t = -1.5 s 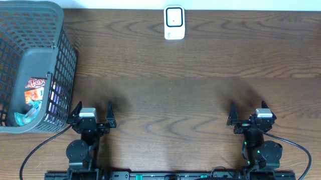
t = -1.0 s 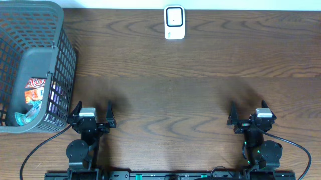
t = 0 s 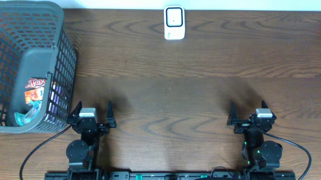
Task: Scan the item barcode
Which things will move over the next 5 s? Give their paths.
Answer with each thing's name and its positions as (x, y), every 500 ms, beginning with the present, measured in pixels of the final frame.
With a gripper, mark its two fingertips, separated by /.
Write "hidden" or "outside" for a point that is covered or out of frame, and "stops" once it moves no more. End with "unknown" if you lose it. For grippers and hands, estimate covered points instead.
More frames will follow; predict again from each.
purple and pink packet: (54, 102) (54, 102) (54, 102) (54, 102) (54, 102) (54, 102) (54, 102) (56, 104) (57, 106) (59, 108) (48, 101)
red-brown candy bar: (43, 84) (43, 84) (43, 84) (43, 84) (43, 84) (43, 84) (43, 84) (45, 85) (47, 86) (50, 86) (51, 87)
robot's left gripper: (82, 102)/(109, 102) (82, 102)/(109, 102) (82, 102)/(109, 102) (95, 99)/(120, 103) (66, 85)/(100, 95) outside (11, 78)/(40, 64) (17, 102)/(43, 85) (23, 113)/(47, 95) (34, 120)/(56, 104) (51, 113)/(52, 113)

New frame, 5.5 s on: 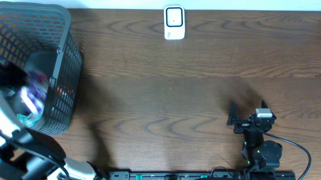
purple and pink packet: (34, 93) (5, 30) (67, 22) (111, 22) (135, 26) (153, 45) (167, 70) (175, 85) stops
robot's left gripper: (18, 81)/(19, 80) outside (52, 12)/(54, 12) (94, 8)/(95, 8) (136, 16)/(137, 16) (161, 35)/(161, 36) (169, 46)/(179, 51) (141, 38)/(167, 50) (111, 40)/(140, 46) (30, 29)/(65, 20) outside/(18, 41)

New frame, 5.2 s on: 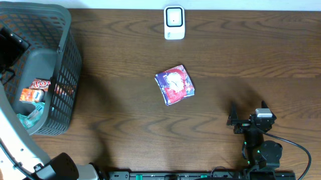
red-brown candy bar: (52, 87) (52, 87) (52, 87) (52, 87) (52, 88) (45, 79) (34, 56) (47, 38) (66, 29) (111, 57) (156, 84)
robot's left gripper: (0, 67)/(22, 42) outside/(19, 53) (25, 81)/(39, 63) (46, 84)/(58, 69) (54, 87)/(57, 83) (46, 80)/(47, 79) (13, 52)/(13, 51) (15, 29)/(16, 29) (74, 17)/(75, 17) (135, 52)/(136, 52) (151, 81)/(152, 81)

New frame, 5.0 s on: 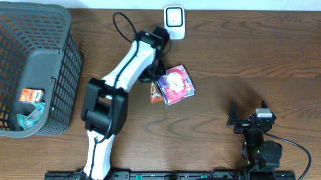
purple and pink packet: (175, 85) (180, 84) (187, 83) stops
red-brown candy bar: (156, 84) (161, 82) (166, 77) stops
teal packet: (31, 116) (31, 116) (31, 116) (31, 116) (31, 116) (31, 116) hidden hidden (34, 83) (86, 49) (123, 38)
small orange packet: (32, 96) (32, 96) (32, 96) (32, 96) (32, 96) (32, 96) (32, 93) (34, 89) stops
robot's left gripper: (151, 81)/(152, 81) (165, 76)/(166, 76) (149, 60)/(170, 59) (31, 26)/(60, 11) (2, 97)/(14, 70) (18, 111)/(25, 87) (34, 121)/(40, 101) (40, 115)/(41, 113) (16, 79)/(16, 77) (47, 30)/(48, 29) (139, 53)/(140, 53)

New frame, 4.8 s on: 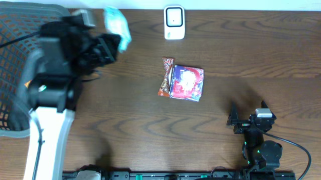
teal packet: (117, 29) (132, 51) (147, 74) (153, 83) stops
small orange packet: (36, 88) (36, 88) (36, 88) hidden (36, 88) (36, 88) (36, 88) (52, 78) (122, 38) (157, 62) (159, 62)
robot's left gripper: (117, 38)/(119, 38) (149, 68)/(151, 68) (147, 75)/(158, 74) (68, 27)/(83, 19) (7, 52)/(26, 30) outside/(17, 47) (25, 91)/(42, 80) (24, 80)/(26, 78) (132, 40)/(135, 40) (149, 61)/(162, 60) (86, 78)/(112, 68)

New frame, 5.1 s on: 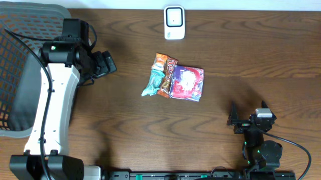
purple and pink packet: (187, 83) (187, 83) (187, 83) (187, 83) (187, 83) (197, 82) (232, 78) (210, 79) (205, 80) (203, 77) (200, 74)
robot's right gripper: (233, 102)/(261, 101) (218, 109)/(243, 95) (215, 68)/(236, 59) (190, 80)/(211, 79) (196, 78)/(215, 80) (208, 78)/(208, 78) (219, 70)/(227, 68) (220, 60)/(240, 62) (192, 78)/(210, 74) (193, 87)/(209, 83) (196, 76)/(196, 76)

